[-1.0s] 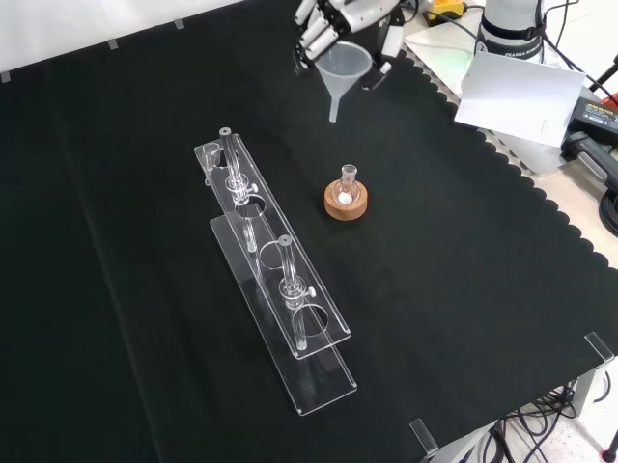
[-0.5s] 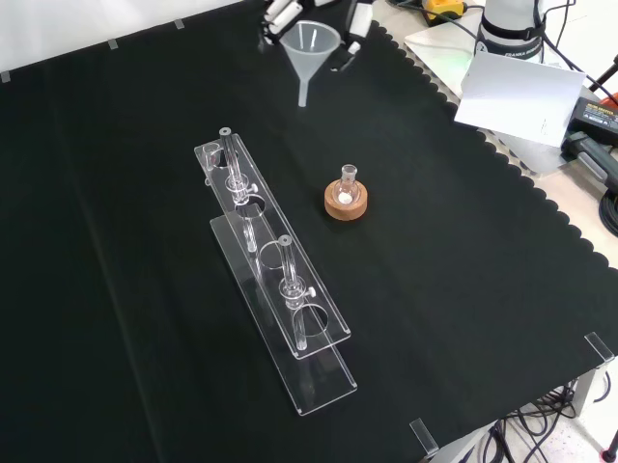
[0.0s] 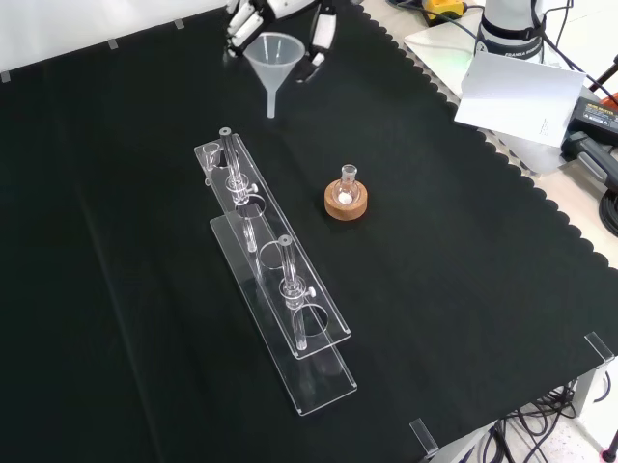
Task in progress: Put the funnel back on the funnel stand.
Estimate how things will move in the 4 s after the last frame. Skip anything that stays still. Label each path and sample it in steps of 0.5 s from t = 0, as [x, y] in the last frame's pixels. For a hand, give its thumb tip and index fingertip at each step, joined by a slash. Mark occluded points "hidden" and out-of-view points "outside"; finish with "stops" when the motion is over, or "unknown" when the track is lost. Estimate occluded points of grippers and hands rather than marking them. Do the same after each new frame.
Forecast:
translucent plastic funnel: [273, 65] [248, 77] [235, 90] [222, 103] [220, 117] [222, 130] [220, 143] stops
white five-fingered robot hand: [300, 81]/[231, 58] [276, 93]/[205, 71] [264, 105]/[192, 86] [251, 118]/[180, 100] [249, 131]/[178, 117] [254, 140]/[179, 129] [261, 140]/[171, 132] [278, 120]/[182, 108] [296, 85]/[205, 65]

